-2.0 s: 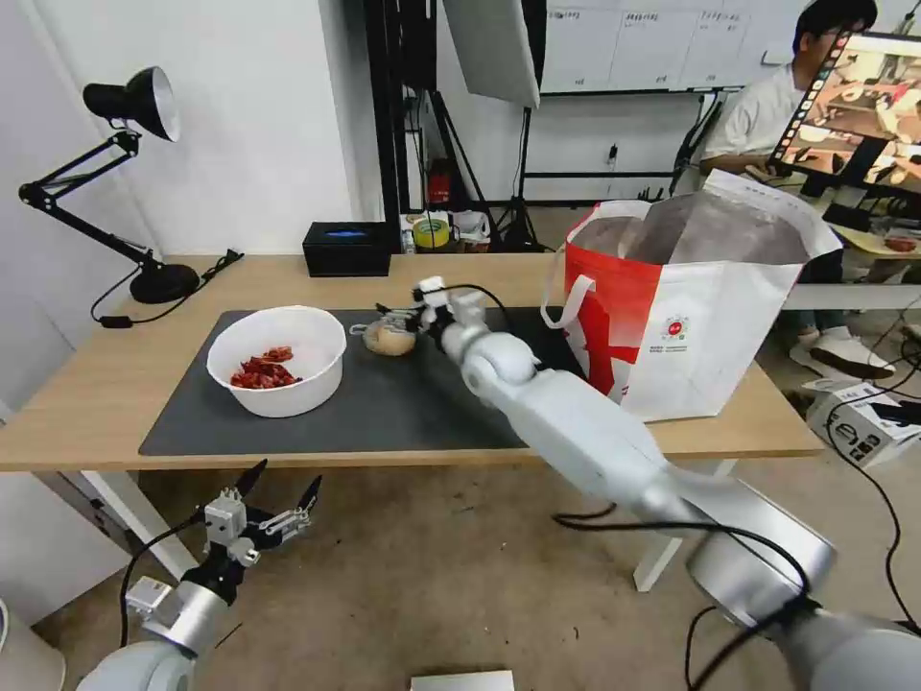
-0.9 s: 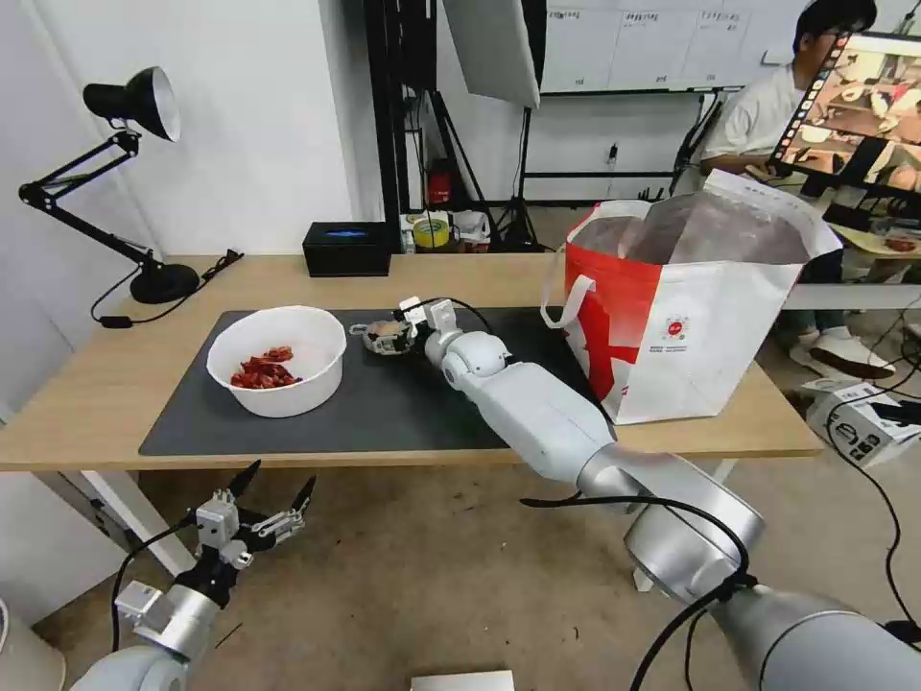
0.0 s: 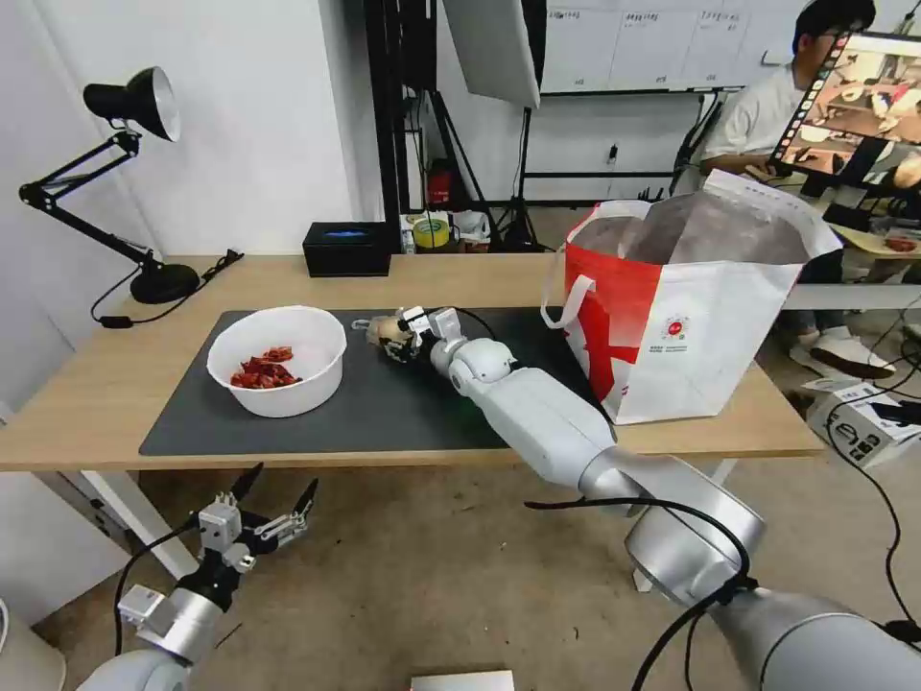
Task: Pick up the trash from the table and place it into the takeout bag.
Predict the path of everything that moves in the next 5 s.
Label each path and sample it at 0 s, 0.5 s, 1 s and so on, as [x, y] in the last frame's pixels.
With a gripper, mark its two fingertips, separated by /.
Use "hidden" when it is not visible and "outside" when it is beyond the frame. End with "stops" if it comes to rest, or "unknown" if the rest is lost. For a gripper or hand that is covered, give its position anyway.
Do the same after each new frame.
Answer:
bun in clear plastic bag: [389, 333] [392, 331] [435, 313] [499, 236] [622, 169] [680, 178] [668, 199] hidden hidden hidden hidden
robot's left gripper: [260, 467]/[317, 482] [260, 468]/[318, 483] [263, 466]/[321, 482] [270, 465]/[328, 483] [274, 472]/[333, 490] [277, 469]/[336, 488] [270, 468]/[329, 488] [273, 467]/[332, 487] [270, 468]/[329, 487] [264, 468]/[324, 486] [255, 473]/[317, 491]
robot's right gripper: [405, 330]/[382, 341] [396, 337]/[393, 339] [435, 313]/[431, 315] [488, 251]/[484, 253] [621, 162]/[616, 164] [675, 187]/[670, 188] [691, 196]/[648, 204] [709, 202]/[638, 214] [686, 212]/[617, 223] [642, 277]/[575, 294] [634, 389]/[570, 404]

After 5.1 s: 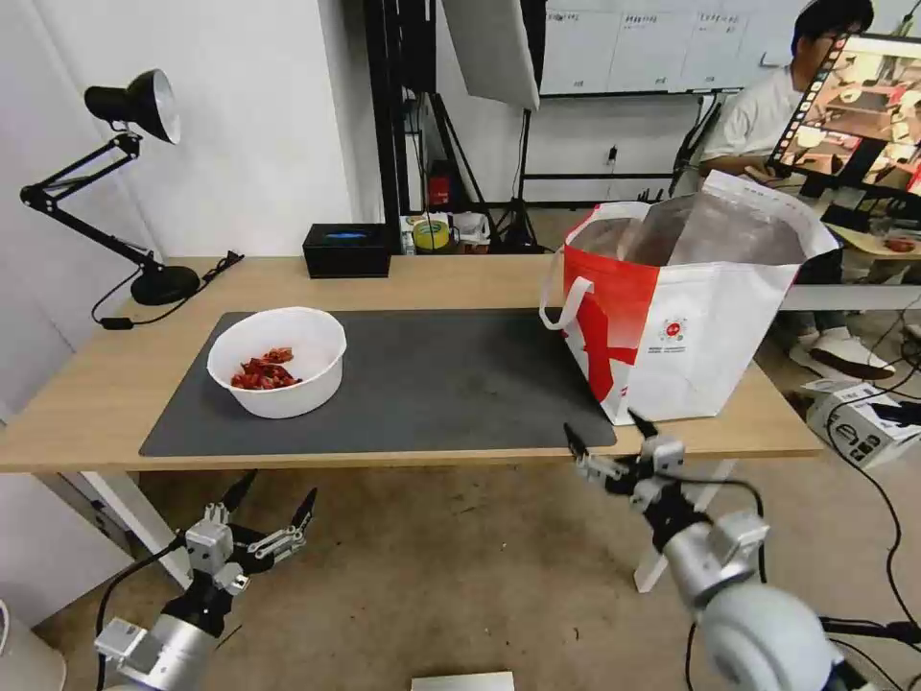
white bowl with crayfish shells: [278, 360] [278, 360] [278, 360] [278, 360] [278, 360] [278, 360] [278, 360] [278, 360] [279, 360] [283, 360] [295, 349]
robot's left gripper: [253, 474]/[316, 492] [250, 476]/[313, 494] [250, 479]/[313, 496] [230, 451]/[295, 465] [154, 341]/[222, 333] [124, 338]/[190, 323] [186, 358]/[239, 343] [199, 359]/[251, 345] [209, 365]/[261, 349] [229, 364]/[264, 352] [239, 363]/[246, 361]
robot's right gripper: [630, 411]/[567, 426] [621, 455]/[560, 467] stops

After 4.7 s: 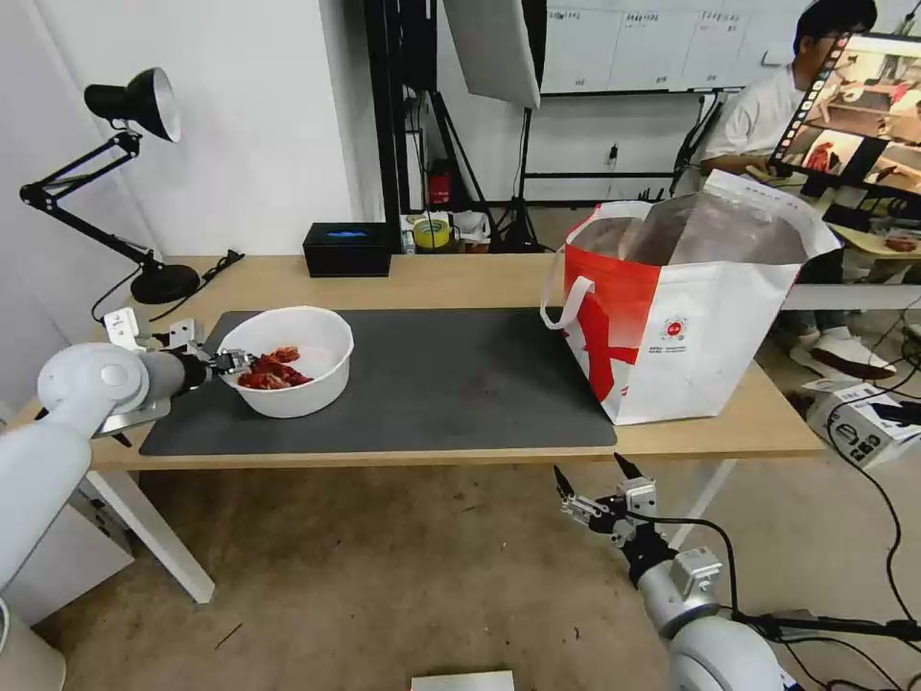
white bowl with crayfish shells: [285, 360] [302, 342] [318, 324] [372, 292] [478, 232] [570, 182] [631, 173] [643, 189] [644, 214] [661, 235] [671, 240]
robot's left gripper: [233, 365]/[258, 356] [246, 363]/[247, 363] [253, 339]/[253, 339] [314, 261]/[314, 261] [420, 215]/[421, 215] [487, 163]/[487, 163] [572, 151]/[573, 150] [570, 169]/[571, 169] [577, 187]/[577, 187] [595, 217]/[595, 217] [602, 222]/[607, 223]

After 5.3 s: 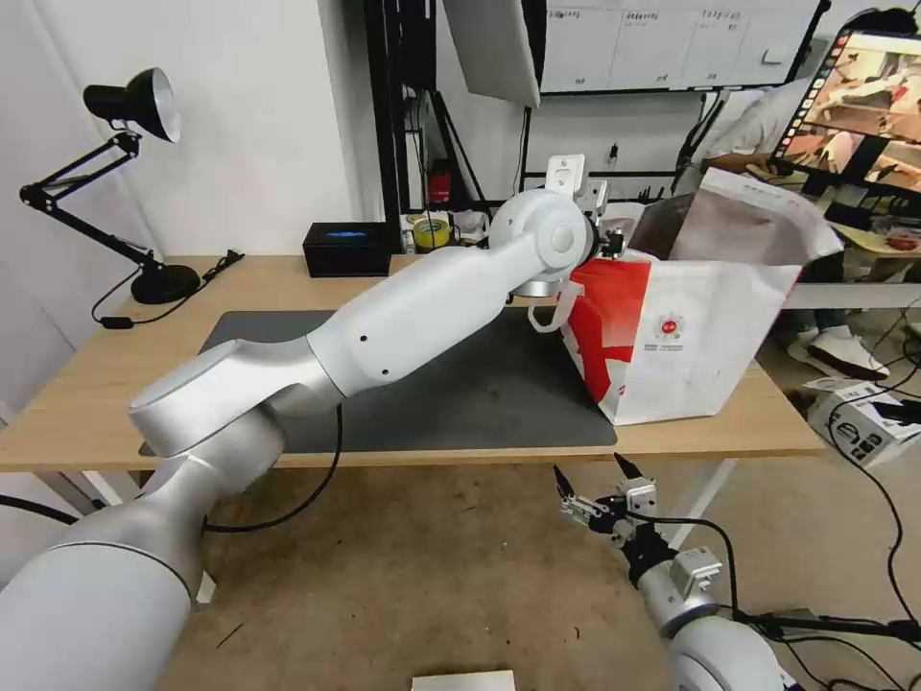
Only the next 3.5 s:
robot's left gripper: [596, 243]/[623, 244] [552, 200]/[615, 193] [425, 226]/[483, 215] [317, 283]/[370, 272] [253, 326]/[312, 328] [208, 403]/[272, 411] [214, 458]/[276, 464] [219, 466]/[279, 470]

